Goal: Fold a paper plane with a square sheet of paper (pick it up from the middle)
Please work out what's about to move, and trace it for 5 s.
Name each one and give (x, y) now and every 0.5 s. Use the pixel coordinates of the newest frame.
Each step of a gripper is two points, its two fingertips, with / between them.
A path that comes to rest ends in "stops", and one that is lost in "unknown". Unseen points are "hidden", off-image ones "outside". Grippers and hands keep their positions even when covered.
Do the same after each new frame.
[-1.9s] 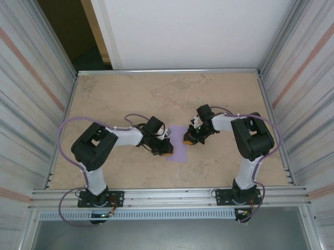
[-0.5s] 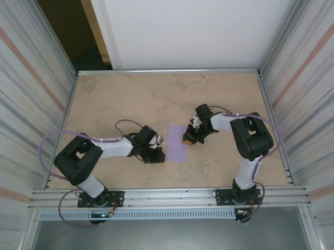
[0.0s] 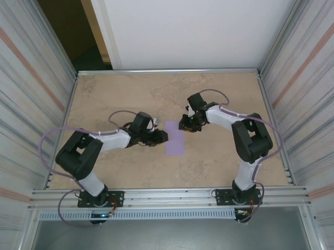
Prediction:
robot's left gripper: (165, 141)/(169, 140) (171, 132)/(175, 130) (168, 135)/(172, 133) (168, 135)/(172, 133) (168, 135)/(171, 133) (168, 135)/(171, 133) (168, 136)/(171, 134) (167, 143)/(171, 141) stops
robot's right gripper: (180, 129)/(183, 129) (189, 137)/(196, 140) (183, 144)/(188, 148) (182, 149)/(187, 153) (181, 150)/(185, 153) (180, 150)/(184, 153) (183, 149)/(188, 152) (183, 149)/(189, 151) (182, 150)/(188, 152) (181, 151)/(186, 153) (181, 148)/(185, 150)

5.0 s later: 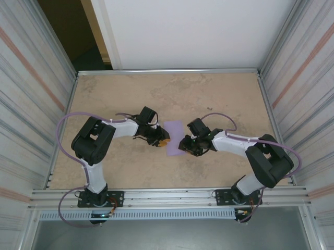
robot's left gripper: (166, 143)/(170, 141) (166, 143)/(170, 141) (167, 143)/(170, 141) (168, 135)/(171, 133) (168, 137)/(170, 136) (169, 136)/(170, 136) (169, 136)/(170, 136) (168, 132)/(170, 132) stops
robot's right gripper: (180, 148)/(185, 150) (180, 146)/(183, 147) (185, 150)/(185, 150) (186, 148)/(186, 148) (184, 149)/(184, 149) (174, 142)/(174, 142) (172, 141)/(172, 141) stops

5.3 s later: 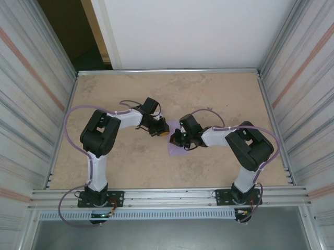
robot's left gripper: (168, 133)/(169, 133) (168, 134)/(169, 133) (168, 134)/(169, 133) (168, 134)/(169, 133) (168, 133)/(169, 133) (157, 118)/(159, 117) (158, 129)/(160, 128) (166, 136)/(167, 135) (170, 137)/(170, 137) stops

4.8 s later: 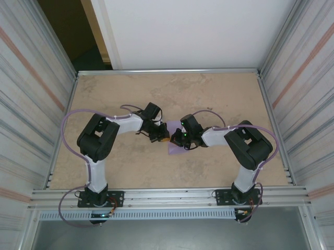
robot's left gripper: (169, 139)/(169, 139) (169, 139)/(169, 139) (168, 139)/(169, 139) (170, 136)/(170, 135) (174, 145)/(174, 145) (175, 149)/(175, 149) (173, 149)/(173, 149) (172, 149)/(172, 149) (168, 152)/(168, 151) (163, 151)/(163, 151) (169, 149)/(169, 149)
robot's right gripper: (171, 141)/(171, 141) (174, 138)/(174, 138) (178, 141)/(178, 141) (178, 141)/(178, 141) (178, 141)/(178, 141) (177, 141)/(177, 141) stops

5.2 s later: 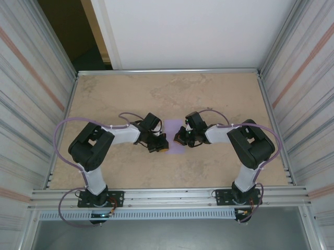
robot's left gripper: (168, 149)/(168, 149) (168, 150)/(168, 149) (168, 150)/(168, 150) (168, 150)/(168, 150) (170, 141)/(172, 140) (168, 141)/(170, 140) (168, 140)/(169, 139) (168, 140)/(169, 139) (168, 140)/(170, 139) (168, 140)/(170, 139) (160, 133)/(164, 130)
robot's right gripper: (175, 140)/(175, 140) (170, 141)/(170, 141) (172, 144)/(172, 144) (185, 134)/(185, 134) (183, 131)/(188, 133) (179, 137)/(184, 140) (179, 139)/(182, 142) (178, 139)/(181, 140) (179, 137)/(181, 138) (177, 135)/(179, 136) (179, 129)/(179, 129)

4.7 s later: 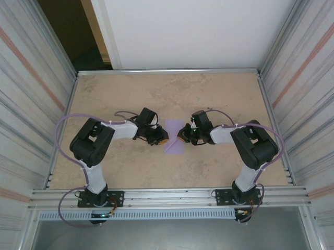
purple folded paper: (174, 136) (177, 127) (177, 115) (177, 112) (177, 114) (160, 107) hidden (157, 129) (161, 129) (165, 131) (169, 133)
robot's left gripper: (167, 141)/(169, 139) (156, 128)/(163, 122) (170, 124)/(175, 119) (173, 121)/(175, 118) (173, 120)/(174, 120) (158, 116)/(159, 116) (149, 125)/(150, 126) (164, 133)/(174, 134) (142, 127)/(151, 121) (144, 127)/(152, 121) (164, 134)/(167, 131)
robot's right gripper: (178, 136)/(178, 136) (183, 117)/(183, 117) (182, 110)/(182, 110) (183, 108)/(183, 108) (189, 110)/(192, 116) (204, 117)/(212, 124) (209, 120)/(219, 128) (210, 123)/(220, 130) (169, 130)/(175, 132) (162, 135)/(165, 137) (175, 141)/(178, 142)

